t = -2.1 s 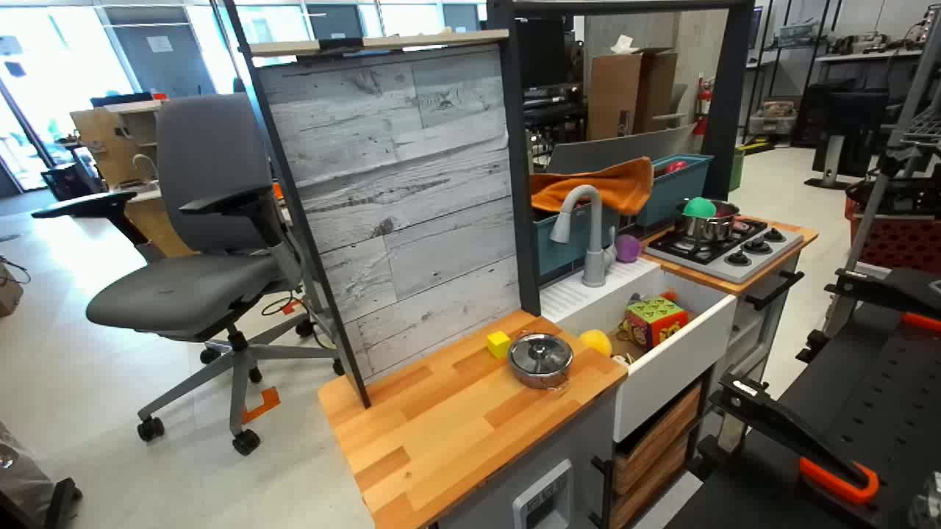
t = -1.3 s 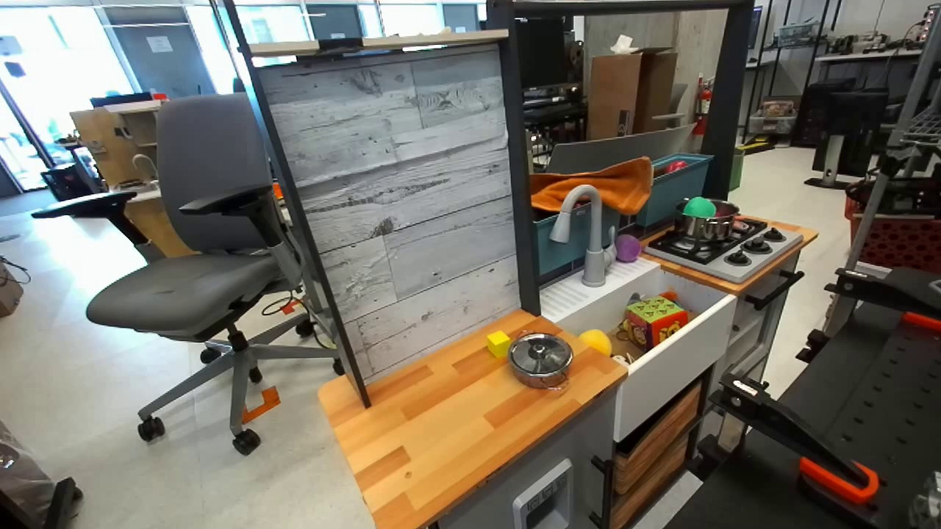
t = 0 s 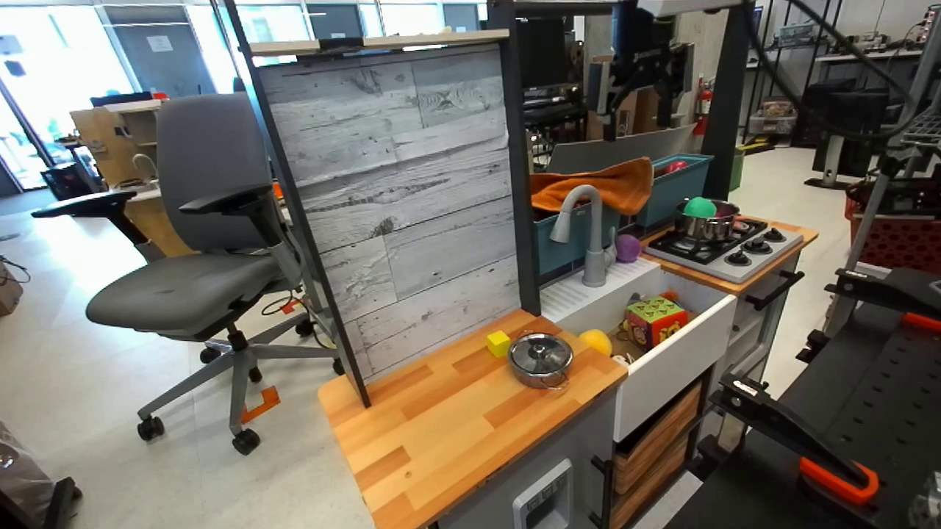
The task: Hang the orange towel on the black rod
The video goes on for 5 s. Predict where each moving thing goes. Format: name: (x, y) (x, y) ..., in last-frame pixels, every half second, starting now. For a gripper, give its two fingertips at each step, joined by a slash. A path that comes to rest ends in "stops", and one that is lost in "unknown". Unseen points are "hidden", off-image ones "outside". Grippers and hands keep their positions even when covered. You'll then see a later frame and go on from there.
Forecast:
orange towel: (597, 188) (597, 188) (597, 188) (595, 189) (594, 189) (593, 190) (593, 190) (592, 190) (595, 187) (618, 171) (653, 146)
gripper: (662, 125)/(613, 140) (629, 127)/(581, 139) (631, 131)/(582, 137) (655, 155)/(607, 159) (671, 160)/(624, 164) (665, 170)/(617, 173) (658, 174)/(617, 176) (643, 179)/(629, 180) (632, 174)/(630, 174) (694, 143)/(692, 144) (731, 71)/(730, 72)

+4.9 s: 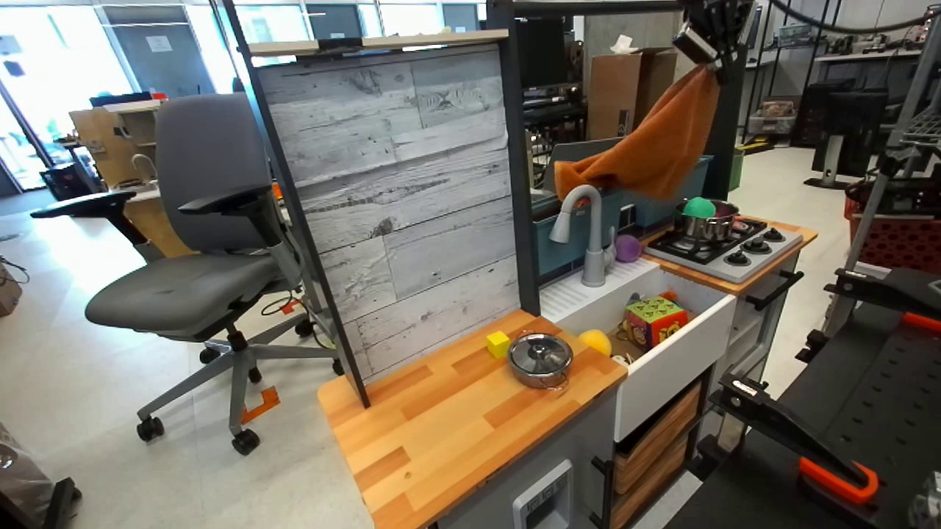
orange towel: (651, 147) (664, 139) (608, 105) (578, 71) (553, 37) (533, 6) (562, 2) (556, 1) hidden hidden hidden
gripper: (731, 80)/(729, 81) (709, 5)/(708, 5) outside outside outside outside outside outside outside outside outside

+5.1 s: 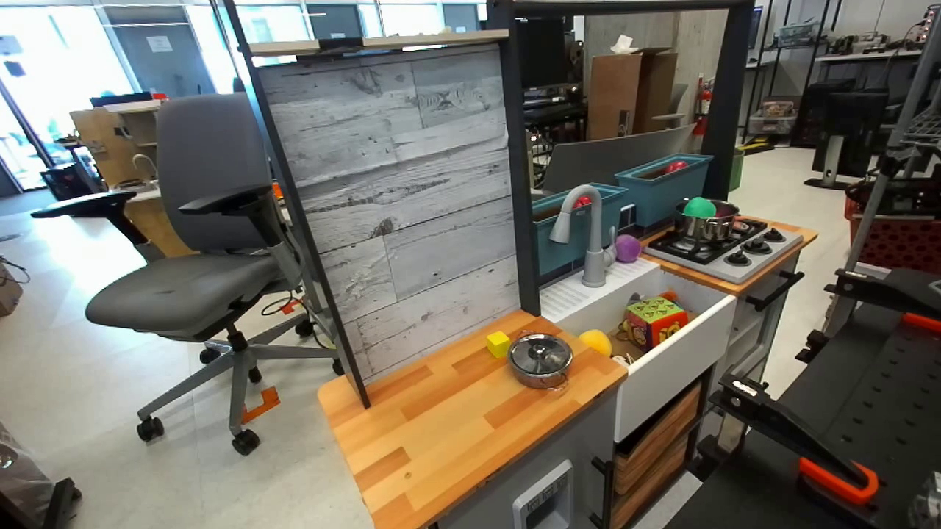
orange towel: hidden hidden hidden (528, 17) (479, 6) (492, 14) (496, 14) (506, 14) (521, 19) (527, 24) (527, 27)
gripper: outside outside outside outside outside outside outside outside outside (596, 6)/(586, 22) outside/(576, 27)

